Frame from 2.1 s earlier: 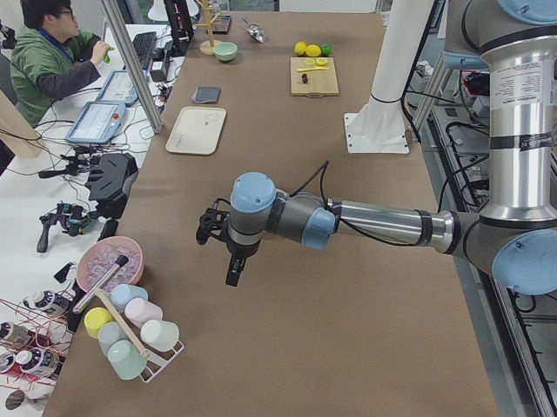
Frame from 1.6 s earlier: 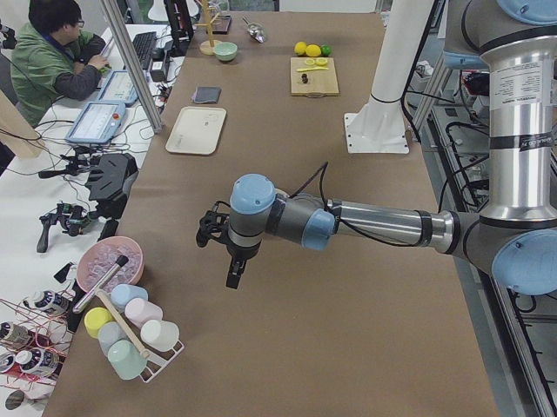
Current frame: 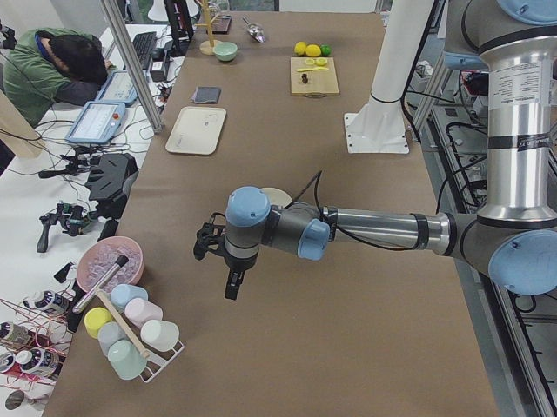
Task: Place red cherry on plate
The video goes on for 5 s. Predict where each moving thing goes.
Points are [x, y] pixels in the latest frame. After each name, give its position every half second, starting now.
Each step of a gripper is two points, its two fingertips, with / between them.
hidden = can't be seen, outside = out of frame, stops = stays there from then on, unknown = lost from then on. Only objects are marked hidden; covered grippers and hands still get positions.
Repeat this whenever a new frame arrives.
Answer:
robot's left gripper: [233, 295]/[241, 265] [232, 294]/[242, 264] [231, 298]/[240, 269] [229, 298]/[239, 268] [232, 293]/[242, 264] [233, 273]/[241, 244] [241, 241]/[244, 217] [250, 248]/[254, 225] [252, 246]/[256, 224] [255, 241]/[260, 220] [260, 233]/[263, 221]

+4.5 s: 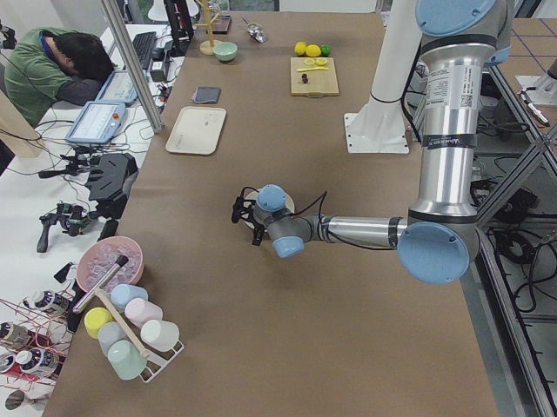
round cream plate: [269, 209] [269, 204] [269, 198] [271, 184] [276, 160] [281, 136] [284, 121] [281, 126] [279, 129] stops
robot's left gripper: [255, 240]/[260, 219] [261, 232]/[264, 221] [267, 224]/[268, 223] [252, 204]/[252, 203] [238, 168]/[238, 167] [268, 134]/[268, 133] [288, 136]/[288, 135] [286, 139]/[286, 139] [280, 146]/[280, 146] [280, 145]/[280, 134] [269, 141]/[271, 124]
robot's right gripper: outside [275, 0]/outside [275, 0]/outside outside outside outside outside outside outside [273, 1]/outside [275, 16]/[275, 10]

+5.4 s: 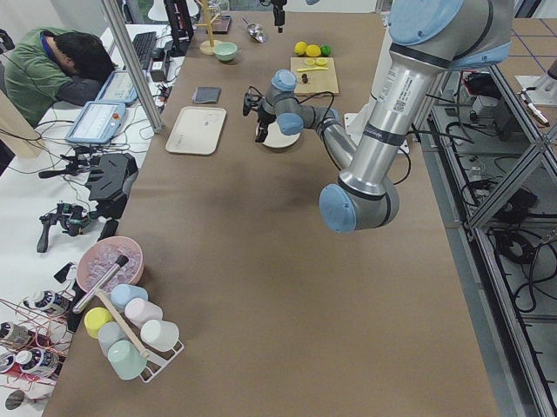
dark red cherry pair: [305, 78] [305, 78] [305, 78] [305, 78] [305, 78] [305, 78] [305, 78] [303, 81] [298, 86] [294, 92] [291, 107]
robot's left gripper: [258, 141]/[260, 124] [249, 146]/[250, 128] [246, 150]/[246, 132] [248, 155]/[248, 137] [249, 155]/[249, 137] [249, 155]/[249, 137] [250, 155]/[250, 137] [250, 155]/[250, 137] [250, 155]/[250, 137] [250, 158]/[250, 141] [250, 163]/[250, 146]
robot's right gripper: [280, 32]/[277, 25] [289, 50]/[282, 44] [294, 67]/[285, 61] [300, 70]/[290, 65] [307, 72]/[297, 68] [309, 76]/[299, 72] [306, 78]/[301, 75] [304, 77]/[301, 76] [300, 77]/[296, 76] [292, 93]/[290, 91] [288, 116]/[286, 114]

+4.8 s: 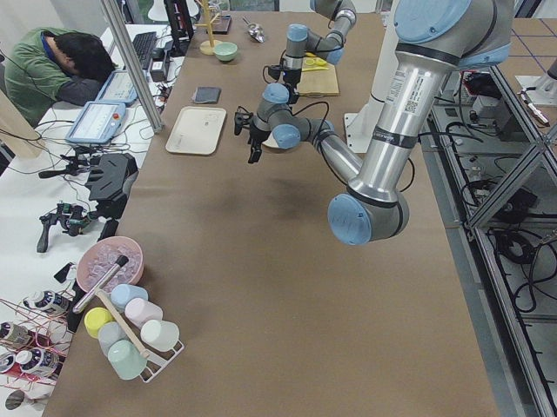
dark red cherry pair: [291, 107] hidden hidden hidden hidden hidden [285, 131] stops
robot's left gripper: [250, 162]/[250, 145] [251, 166]/[251, 148] [252, 168]/[251, 151] [251, 169]/[251, 152] [246, 189]/[251, 171] [226, 224]/[236, 203] [218, 261]/[232, 235] [225, 291]/[237, 262] [229, 301]/[240, 271] stops
robot's right gripper: [289, 109]/[287, 107] [286, 125]/[284, 122] [287, 129]/[283, 124] [286, 122]/[280, 113] [275, 89]/[272, 79] [266, 54]/[262, 44] [264, 20]/[261, 12] [273, 6]/outside [279, 6]/outside stops

